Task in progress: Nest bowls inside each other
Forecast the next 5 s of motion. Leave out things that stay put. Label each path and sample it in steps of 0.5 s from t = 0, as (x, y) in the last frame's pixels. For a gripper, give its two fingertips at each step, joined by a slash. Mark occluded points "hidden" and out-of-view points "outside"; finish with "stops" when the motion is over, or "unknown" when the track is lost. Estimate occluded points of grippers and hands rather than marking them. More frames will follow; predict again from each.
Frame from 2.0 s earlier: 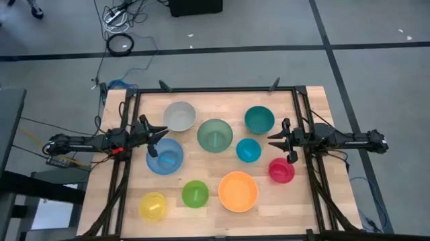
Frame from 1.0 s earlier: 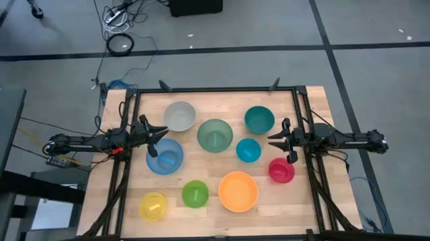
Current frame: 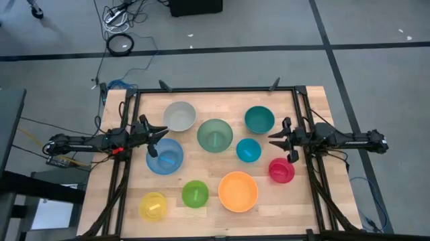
robot's left gripper: (167, 128)/(168, 131) (166, 125)/(167, 128) (158, 118)/(159, 121) (153, 112)/(154, 114) (163, 119)/(163, 120) (160, 135)/(162, 139) (157, 141)/(157, 147) (155, 136)/(155, 141) (158, 135)/(158, 141) (156, 113)/(156, 120) (148, 115)/(148, 122)
robot's right gripper: (270, 141)/(269, 137) (280, 134)/(278, 130) (284, 128)/(282, 124) (252, 125)/(253, 121) (234, 121)/(236, 117) (238, 122)/(240, 117) (239, 129)/(241, 124) (240, 134)/(243, 127) (240, 134)/(242, 127) (233, 131)/(235, 123) (226, 126)/(227, 118)

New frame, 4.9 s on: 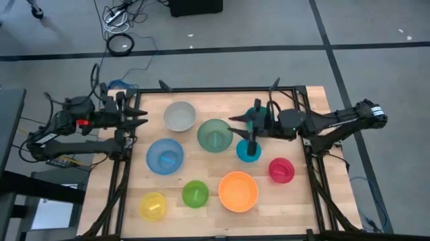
large translucent blue bowl: (165, 157) (165, 157) (165, 157) (165, 157) (165, 157) (165, 157) (165, 157) (165, 158) (166, 159) (176, 162) (194, 148)
robot's right gripper: (228, 127)/(229, 119) (227, 112)/(229, 105) (202, 133)/(203, 127) (184, 145)/(186, 139) (180, 152)/(182, 147) (182, 149)/(184, 144) (181, 152)/(184, 148) (179, 152)/(183, 148) (179, 153)/(182, 150) (180, 148)/(180, 148) (206, 123)/(206, 123)

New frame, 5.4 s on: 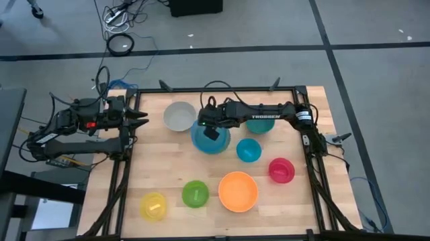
grey bowl: (179, 116) (179, 116) (179, 116) (179, 116) (179, 116) (179, 116) (179, 116) (180, 115) (180, 109) (181, 103) (185, 102)
robot's left gripper: (148, 115)/(149, 120) (148, 115)/(149, 120) (148, 115)/(149, 120) (148, 115)/(149, 121) (148, 115)/(149, 120) (154, 109)/(155, 114) (172, 129)/(172, 134) (171, 127)/(170, 132) (173, 128)/(172, 133) (176, 129)/(176, 129) (190, 122)/(190, 122)
robot's right gripper: (217, 118)/(217, 118) (218, 126)/(222, 121) (220, 119)/(225, 112) (228, 130)/(232, 125) (223, 129)/(227, 125) (242, 110)/(246, 105) (256, 128)/(259, 122) (251, 132)/(255, 126) (250, 132)/(253, 127) (250, 132)/(253, 126) (257, 121)/(261, 116)

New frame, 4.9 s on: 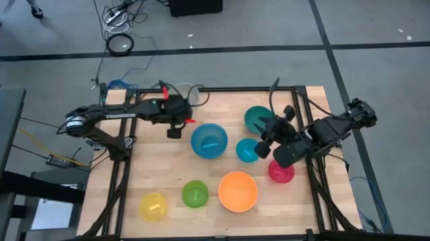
grey bowl: (182, 98) (195, 117) (207, 136) (209, 140) stops
orange bowl: (238, 191) (238, 191) (238, 191) (238, 191) (238, 191) (238, 191) (238, 191) (238, 191) (240, 193) (242, 190) (219, 160)
robot's left gripper: (183, 117)/(183, 117) (203, 148)/(203, 148) (203, 150)/(203, 152) (203, 149)/(202, 155) (202, 139)/(202, 145) (183, 125)/(184, 132) (173, 128)/(173, 134) (168, 126)/(169, 133) (168, 126)/(169, 132) (168, 124)/(169, 130) (168, 121)/(169, 127)
robot's right gripper: (254, 124)/(258, 119) (260, 125)/(264, 121) (260, 127)/(264, 123) (260, 130)/(264, 126) (256, 156)/(259, 152) (250, 162)/(253, 159) (248, 170)/(250, 165) (252, 182)/(254, 178) (251, 187)/(254, 181) (251, 178)/(251, 178) (215, 131)/(215, 131)

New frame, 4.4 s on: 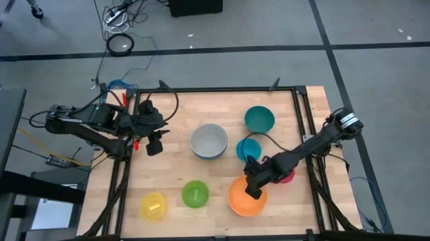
orange bowl: (247, 196) (223, 166) (205, 141) stops
dark teal bowl: (259, 120) (259, 120) (259, 120) (259, 120) (259, 120) (259, 120) (258, 120) (256, 120) (243, 124) (227, 130) (210, 136)
robot's left gripper: (168, 124)/(169, 130) (168, 121)/(170, 127) (167, 121)/(169, 127) (166, 121)/(168, 127) (166, 121)/(167, 127) (165, 127)/(167, 132) (165, 128)/(167, 134) (166, 128)/(168, 134) (167, 128)/(168, 133) (167, 132)/(169, 138) (152, 157)/(152, 162)
robot's right gripper: (253, 181)/(253, 180) (220, 138)/(220, 138) (209, 131)/(210, 130) (227, 118)/(230, 113) (248, 120)/(252, 115) (248, 129)/(252, 124) (244, 123)/(248, 118) (245, 129)/(249, 125) (245, 121)/(245, 121) (210, 145)/(210, 145) (208, 152)/(210, 146)

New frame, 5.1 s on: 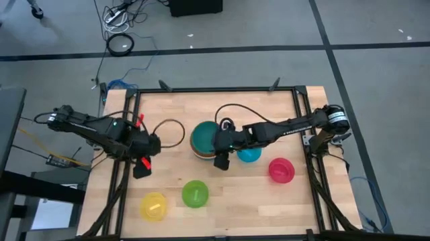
translucent yellow bowl: (154, 207) (154, 207) (154, 207) (154, 207) (166, 191) (198, 149) (205, 141) stops
robot's left gripper: (150, 160)/(150, 166) (147, 181)/(147, 186) (149, 188)/(149, 193) (152, 193)/(151, 198) (155, 195)/(155, 196) (196, 135)/(196, 135) (203, 129)/(204, 131) (202, 126)/(203, 132) (180, 135)/(180, 141) (172, 150)/(172, 156) (171, 152)/(171, 157)
robot's right gripper: (210, 152)/(212, 144) (235, 140)/(239, 132) (246, 147)/(250, 140) (246, 149)/(250, 142) (246, 149)/(250, 142) (243, 145)/(247, 137) (244, 146)/(247, 139) (247, 160)/(250, 154) (247, 163)/(248, 156) (248, 163)/(249, 157) (245, 165)/(246, 158)

